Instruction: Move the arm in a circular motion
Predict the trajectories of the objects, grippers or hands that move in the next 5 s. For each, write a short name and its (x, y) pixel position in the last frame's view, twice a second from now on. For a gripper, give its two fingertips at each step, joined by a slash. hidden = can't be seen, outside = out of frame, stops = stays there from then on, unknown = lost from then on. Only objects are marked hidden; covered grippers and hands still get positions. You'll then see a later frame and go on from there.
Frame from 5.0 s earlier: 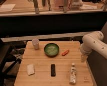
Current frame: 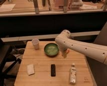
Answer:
robot's right gripper: (65, 58)/(59, 48) (67, 57)/(61, 47) (68, 56)/(62, 47) (70, 56)/(64, 47) (71, 57)/(65, 47) (72, 57)/(66, 48) (73, 58)/(66, 49) (72, 59)/(65, 50) (71, 59)/(64, 50) (70, 59)/(63, 50) (69, 58)/(62, 50)

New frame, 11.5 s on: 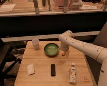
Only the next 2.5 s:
robot's right gripper: (68, 57)/(59, 51) (68, 57)/(59, 51) (69, 57)/(59, 51) (69, 57)/(59, 51) (67, 56)/(60, 52) (64, 50)/(62, 49)

